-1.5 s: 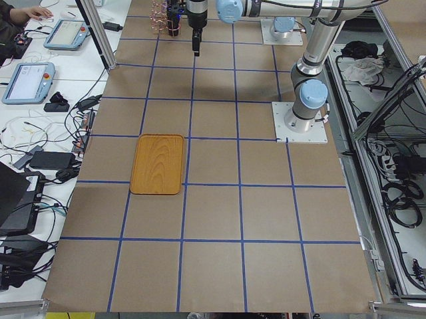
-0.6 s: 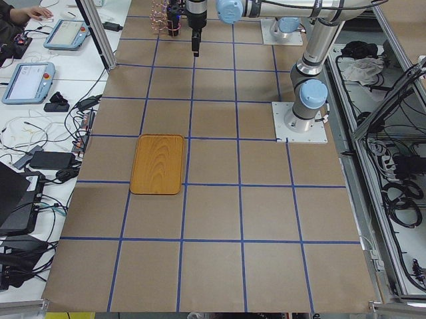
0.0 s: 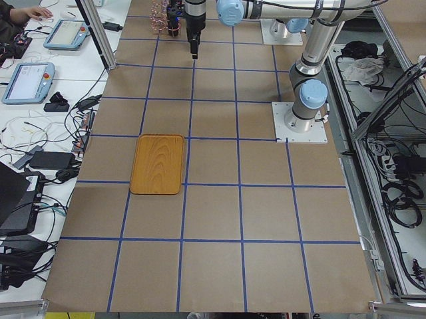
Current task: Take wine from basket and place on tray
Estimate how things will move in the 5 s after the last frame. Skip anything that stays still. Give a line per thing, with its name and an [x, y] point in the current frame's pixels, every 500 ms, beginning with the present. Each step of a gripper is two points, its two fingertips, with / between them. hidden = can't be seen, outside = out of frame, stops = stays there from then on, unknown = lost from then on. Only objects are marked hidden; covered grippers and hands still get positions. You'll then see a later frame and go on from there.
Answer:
dark wine bottle: [192, 27] [199, 43] [205, 60] [206, 64] [206, 68] stops
robot's left gripper: [195, 59]/[198, 45] [193, 65]/[195, 51] [192, 68]/[194, 54] [190, 71]/[192, 56] [190, 74]/[192, 59] [189, 75]/[191, 60] [189, 75]/[191, 60] [189, 75]/[191, 60] [189, 75]/[191, 60] [188, 75]/[191, 60] [189, 61]/[191, 48]
robot's right gripper: [193, 2]/outside [197, 29]/[199, 26] [205, 41]/[207, 38] [207, 46]/[209, 42] [206, 50]/[209, 47] [207, 52]/[209, 49] [207, 51]/[209, 47] [206, 50]/[208, 47] [204, 51]/[208, 43] [200, 33]/[205, 23] outside

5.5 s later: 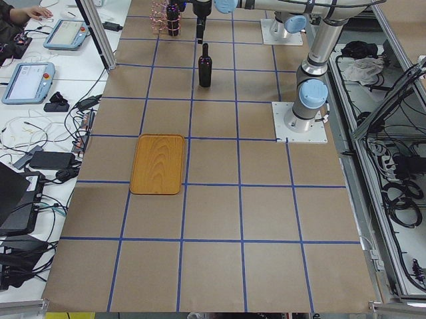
dark wine bottle: [205, 68] [205, 68] [205, 68] [205, 68] [204, 68] [193, 73] [180, 80] [170, 100] [161, 123] [152, 146] [152, 147]
robot's left gripper: [200, 44]/[202, 31] [205, 48]/[207, 36] [205, 54]/[207, 43] [206, 56]/[208, 46] [206, 54]/[207, 50] [200, 51]/[201, 47] [182, 62]/[183, 58] [164, 95]/[167, 89] [156, 121]/[158, 115] [152, 134]/[155, 128] [151, 137]/[154, 131]

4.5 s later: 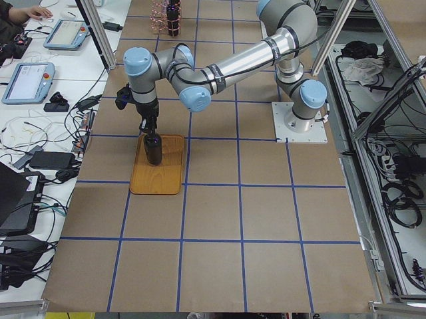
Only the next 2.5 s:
robot's left gripper: [152, 134]/[154, 128] [151, 137]/[154, 131] [152, 136]/[157, 123] [159, 103]/[164, 87] [175, 57]/[178, 43] [192, 47]/[194, 33]

